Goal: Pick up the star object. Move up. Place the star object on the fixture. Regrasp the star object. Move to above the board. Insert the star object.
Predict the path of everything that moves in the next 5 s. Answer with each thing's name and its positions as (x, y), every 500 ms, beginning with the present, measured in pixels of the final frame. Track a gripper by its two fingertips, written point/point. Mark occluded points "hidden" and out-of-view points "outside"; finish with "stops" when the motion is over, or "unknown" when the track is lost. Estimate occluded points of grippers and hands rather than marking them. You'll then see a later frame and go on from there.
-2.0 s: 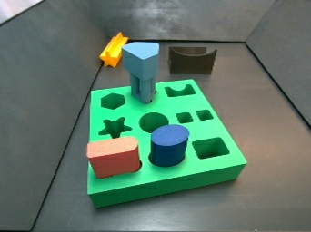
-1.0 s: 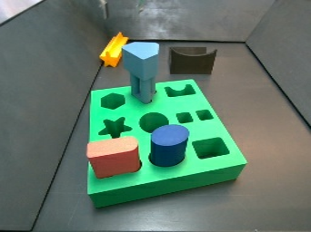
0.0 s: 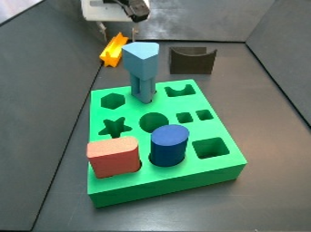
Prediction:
yellow star peg: (114, 50) (114, 50) (118, 51) (119, 51) (118, 46) (118, 35) (116, 21) (115, 11) (113, 3) (123, 0) (141, 0)
gripper: (133, 42)/(109, 42) (137, 51)/(114, 50) (131, 51)/(121, 51) (131, 51)/(121, 51) (130, 49)/(120, 49) (130, 36)/(119, 36) (130, 22)/(118, 22) (128, 5)/(116, 5) outside outside outside

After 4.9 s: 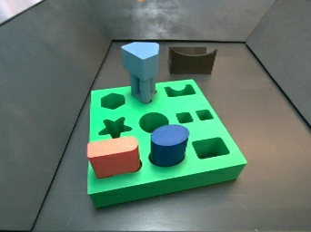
yellow star peg: (141, 0) hidden hidden (186, 0) (189, 14) (193, 27) (194, 34) (194, 39) (193, 43) stops
gripper: outside outside (182, 1)/(167, 1) (194, 3)/(180, 3) (201, 13)/(187, 13) (197, 42)/(185, 42) (197, 58)/(185, 58) (205, 59)/(178, 58) (209, 41)/(181, 41) (215, 22)/(184, 21) outside

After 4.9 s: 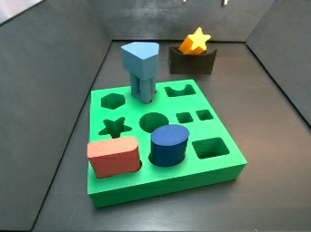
gripper: (224, 3)/(189, 1) outside outside outside outside outside outside stops

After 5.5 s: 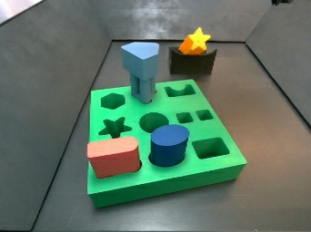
yellow star peg: (193, 44) (193, 44) (193, 44) (194, 42) (198, 31) (202, 14) (204, 1) (194, 0) (161, 3) (148, 7) (142, 12)
gripper: outside (218, 8)/(183, 6) (214, 32)/(182, 31) (205, 49)/(187, 49) (209, 33)/(194, 33) (217, 7)/(202, 9) outside outside outside outside outside

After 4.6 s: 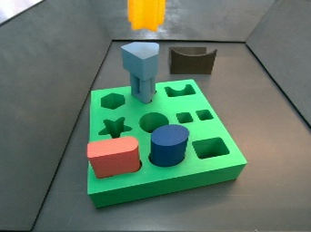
yellow star peg: (146, 7) (141, 14) (141, 26) (129, 38) (121, 55) (114, 75) (110, 84) (105, 87) (105, 87) (109, 94) (104, 109)
green shape board: (161, 138) (161, 138) (161, 138) (161, 138) (161, 138) (161, 138) (161, 138) (160, 138) (159, 137) (158, 137) (155, 139)
gripper: outside outside outside (134, 14)/(109, 7) (129, 43)/(106, 34) (120, 67)/(100, 58) (118, 77)/(96, 68) (114, 78)/(91, 70) (115, 78)/(91, 70) (123, 86)/(100, 79) (107, 106)/(86, 99)

